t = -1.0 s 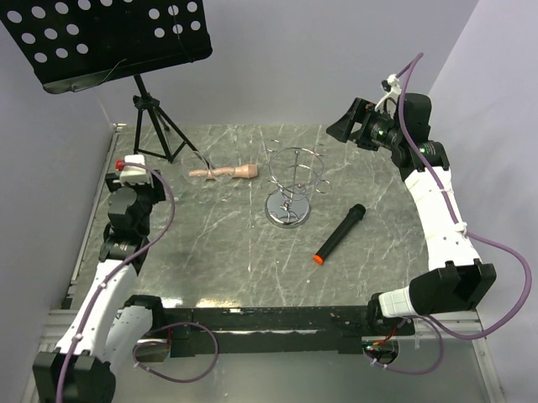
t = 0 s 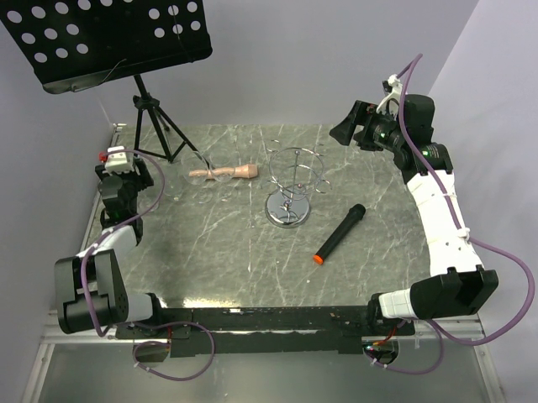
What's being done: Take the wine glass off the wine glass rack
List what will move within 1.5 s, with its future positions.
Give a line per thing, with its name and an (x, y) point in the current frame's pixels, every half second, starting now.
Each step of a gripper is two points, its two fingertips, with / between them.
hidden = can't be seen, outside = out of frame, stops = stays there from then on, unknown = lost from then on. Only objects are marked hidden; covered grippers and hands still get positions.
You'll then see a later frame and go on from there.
robot's left gripper: (119, 167)/(143, 163) (115, 167)/(146, 162) (107, 168)/(140, 163) (115, 163)/(147, 159)
robot's right gripper: (332, 131)/(355, 135) (332, 131)/(355, 135) (334, 131)/(359, 134) (360, 179)/(390, 178)

